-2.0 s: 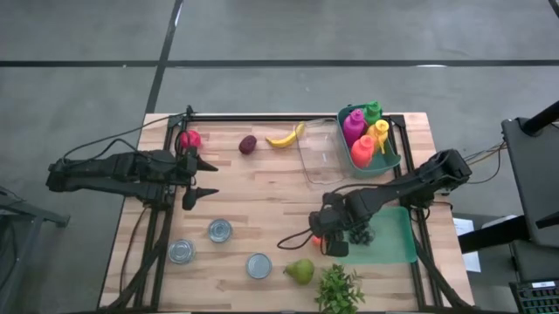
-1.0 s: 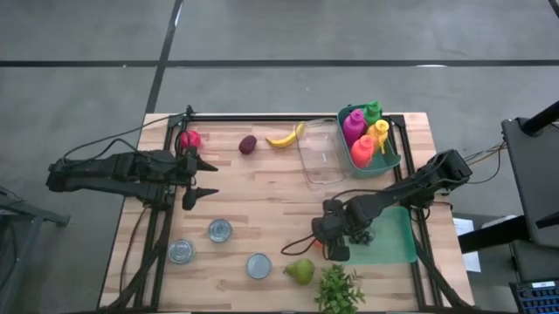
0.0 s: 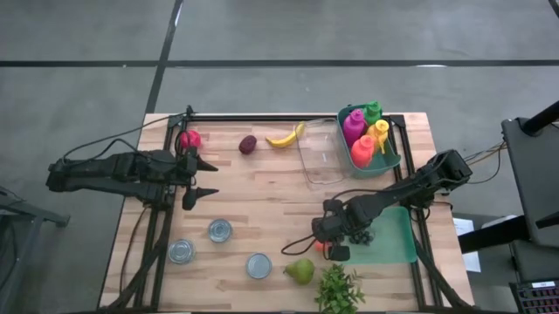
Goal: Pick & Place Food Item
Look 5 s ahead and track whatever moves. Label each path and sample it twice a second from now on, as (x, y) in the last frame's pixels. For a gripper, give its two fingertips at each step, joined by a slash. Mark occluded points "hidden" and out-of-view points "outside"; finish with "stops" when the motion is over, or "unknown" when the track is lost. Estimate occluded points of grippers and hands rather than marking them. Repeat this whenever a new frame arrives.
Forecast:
cluster of three orange tomatoes: (324, 242) (323, 242) (321, 235) (331, 230) (349, 228) (363, 227) (375, 228) (380, 233) stops
robot's right gripper: (326, 237)/(326, 237) (324, 236)/(324, 236) (319, 228)/(319, 228) (333, 218)/(333, 218) (354, 218)/(354, 218) (370, 221)/(370, 221) (384, 230)/(384, 230) (389, 232)/(389, 232) (385, 235)/(385, 235) (385, 235)/(386, 234) (376, 238)/(386, 231)

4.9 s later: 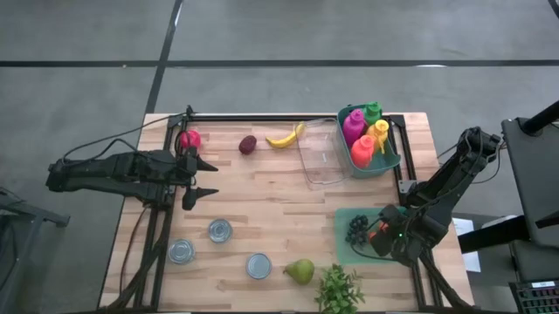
robot's right gripper: (378, 237)/(386, 231) (375, 240)/(386, 232) (370, 237)/(380, 226) (355, 220)/(362, 205) (335, 220)/(340, 202) (324, 218)/(328, 202) (307, 231)/(309, 216) (297, 262)/(297, 248) (289, 280)/(287, 266) (287, 284)/(286, 266) (288, 279)/(288, 257)

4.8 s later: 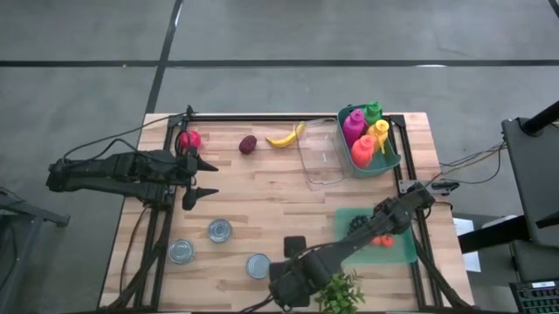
robot's right gripper: (288, 281)/(287, 259) (290, 283)/(289, 262) (293, 285)/(292, 264) (292, 281)/(292, 260) (293, 281)/(293, 260) (294, 281)/(293, 262) (293, 277)/(293, 266) (293, 275)/(292, 264) (299, 281)/(296, 270) (305, 275)/(301, 264) (304, 274)/(302, 263)

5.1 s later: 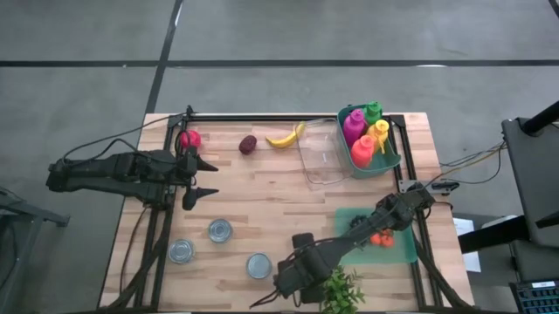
green pear: hidden hidden hidden hidden hidden hidden hidden hidden (313, 235) (275, 220) (237, 206)
robot's right gripper: (304, 274)/(302, 263) (304, 280)/(304, 258) (307, 285)/(307, 261) (309, 285)/(309, 262) (309, 284)/(309, 261) (308, 283)/(308, 260) (304, 279)/(304, 256) (297, 266)/(298, 243) (318, 250)/(323, 224) (348, 238)/(355, 214) (353, 236)/(360, 213)

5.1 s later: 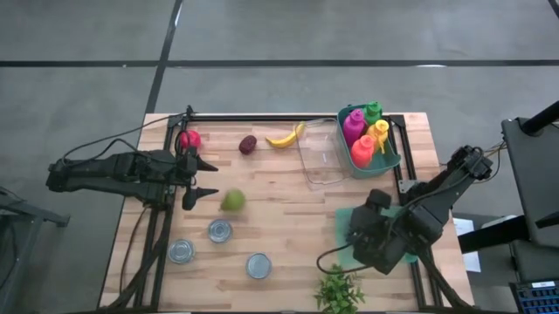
green pear: (233, 201) (219, 192) (211, 191) (223, 192) (214, 191) (217, 192) stops
robot's left gripper: (218, 169)/(219, 190) (218, 170)/(219, 190) (218, 170)/(219, 190) (218, 169)/(219, 190) (218, 170)/(219, 190) (218, 169)/(219, 190) (220, 168)/(223, 184) (222, 188)/(230, 194) (209, 202)/(225, 206) (205, 202)/(224, 204) (206, 202)/(223, 200)
robot's right gripper: (347, 235)/(355, 211) (315, 230)/(319, 205) (280, 214)/(284, 190) (301, 222)/(300, 195) (333, 214)/(331, 188) stops

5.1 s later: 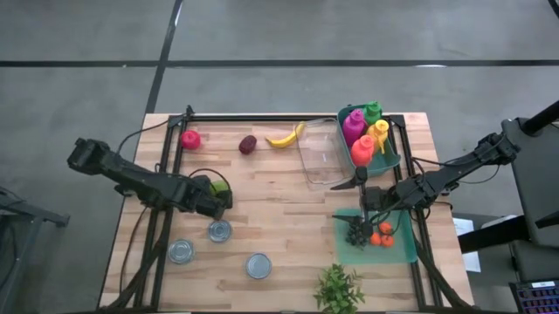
green pear: (218, 192) (219, 192) (220, 191) (223, 189) (227, 186) (230, 183) (236, 187) (253, 195) (269, 203) (294, 221) (307, 229)
robot's left gripper: (208, 201)/(226, 200) (209, 199)/(227, 200) (210, 200)/(227, 200) (211, 194)/(228, 198) (218, 187)/(235, 193) (217, 172)/(234, 180) (221, 175)/(238, 180) (238, 179)/(253, 185) (262, 196)/(274, 207) (287, 211)/(298, 226) (301, 217)/(311, 233)

